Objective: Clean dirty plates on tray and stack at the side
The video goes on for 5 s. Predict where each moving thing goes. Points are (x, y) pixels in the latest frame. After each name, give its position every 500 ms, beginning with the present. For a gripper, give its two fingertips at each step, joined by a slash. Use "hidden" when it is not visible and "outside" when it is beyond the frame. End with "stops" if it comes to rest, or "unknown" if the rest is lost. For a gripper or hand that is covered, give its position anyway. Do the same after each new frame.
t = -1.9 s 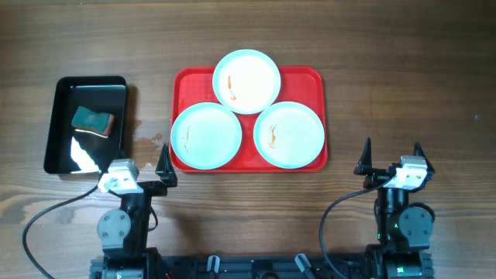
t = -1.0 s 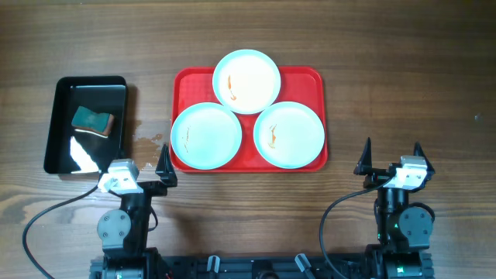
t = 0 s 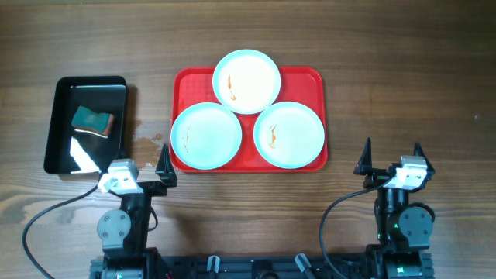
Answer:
robot's left gripper: (122, 151)/(162, 147) (186, 158)/(197, 165) (153, 151)/(170, 144) (97, 136)/(132, 105) (84, 132)/(105, 98) (82, 128)/(95, 99) (82, 131)/(96, 102) (87, 128)/(99, 102) (90, 126)/(99, 107) (94, 122)/(97, 115) (93, 118)/(93, 117)

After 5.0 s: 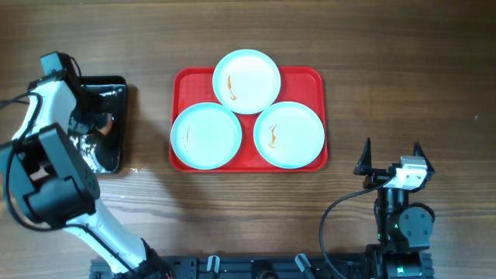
green and orange sponge: (92, 122) (91, 120) (89, 127) (89, 127) (89, 127) (90, 127) (90, 126) (88, 115) (89, 112) (94, 124) (77, 84)
robot's left gripper: (93, 118)/(93, 117) (81, 116)/(88, 101) (82, 126)/(94, 97) (88, 133)/(100, 106) (88, 130)/(99, 104) (88, 130)/(98, 109) (91, 123)/(91, 123) (92, 118)/(92, 118) (85, 101)/(85, 101) (94, 119)/(94, 119) (77, 88)/(77, 88)

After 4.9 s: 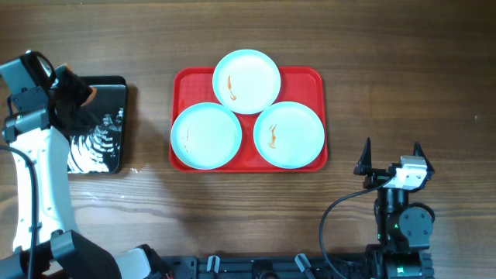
green and orange sponge: (77, 84) (78, 83) (80, 77) (73, 71) (62, 71) (64, 70) (65, 71) (65, 71) (66, 71) (66, 73) (68, 75)
robot's left gripper: (74, 86)/(74, 86) (100, 115)/(100, 115) (82, 77)/(82, 77) (72, 71)/(72, 71) (66, 73)/(66, 72) stops

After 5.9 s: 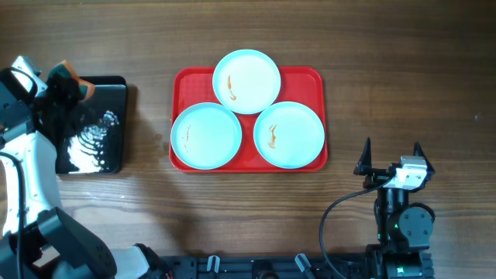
green and orange sponge: (72, 80) (74, 71) (73, 64) (66, 63) (66, 71) (70, 91) (75, 109) (74, 116) (67, 113) (65, 79) (69, 100)
robot's left gripper: (74, 83)/(74, 83) (91, 99)/(91, 99) (72, 66)/(72, 66) (90, 115)/(91, 115) (67, 69)/(67, 69) (85, 108)/(85, 108) (67, 102)/(67, 102) (46, 57)/(46, 57) (76, 126)/(76, 126) (61, 70)/(61, 70) (78, 100)/(78, 100)

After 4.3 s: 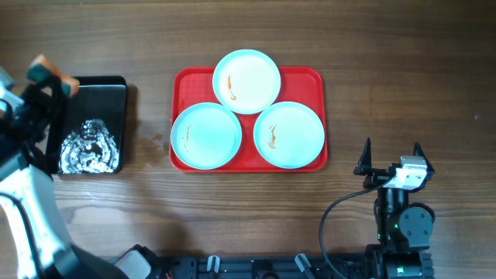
green and orange sponge: (53, 75) (83, 84) (48, 124) (54, 110) (60, 96) (67, 94) (75, 99) (68, 97) (61, 113) (93, 125) (147, 126)
robot's left gripper: (56, 79)/(56, 79) (85, 86)/(85, 86) (52, 125)/(52, 124) (50, 82)/(50, 81) (89, 109)/(89, 109) (63, 95)/(63, 95) (87, 102)/(87, 102) (68, 101)/(68, 101) (65, 119)/(65, 119) (37, 96)/(37, 96) (131, 88)/(131, 88)

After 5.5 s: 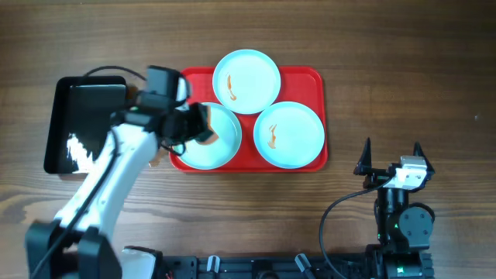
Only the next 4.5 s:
green and orange sponge: (201, 126) (202, 132) (203, 137) (204, 141) stops
robot's left gripper: (205, 126)/(205, 126) (204, 138)/(217, 134) (197, 132)/(223, 125) (163, 145)/(199, 130) (163, 155)/(198, 139) (161, 162)/(195, 142) (154, 172)/(186, 149) stops
robot's right gripper: (369, 140)/(414, 143) (366, 140)/(411, 142) (330, 156)/(337, 154) (331, 143)/(334, 137) (262, 105)/(297, 110) (235, 124)/(269, 123) (222, 94)/(256, 96) (227, 115)/(243, 115) (235, 125)/(251, 125) (236, 130)/(247, 129)

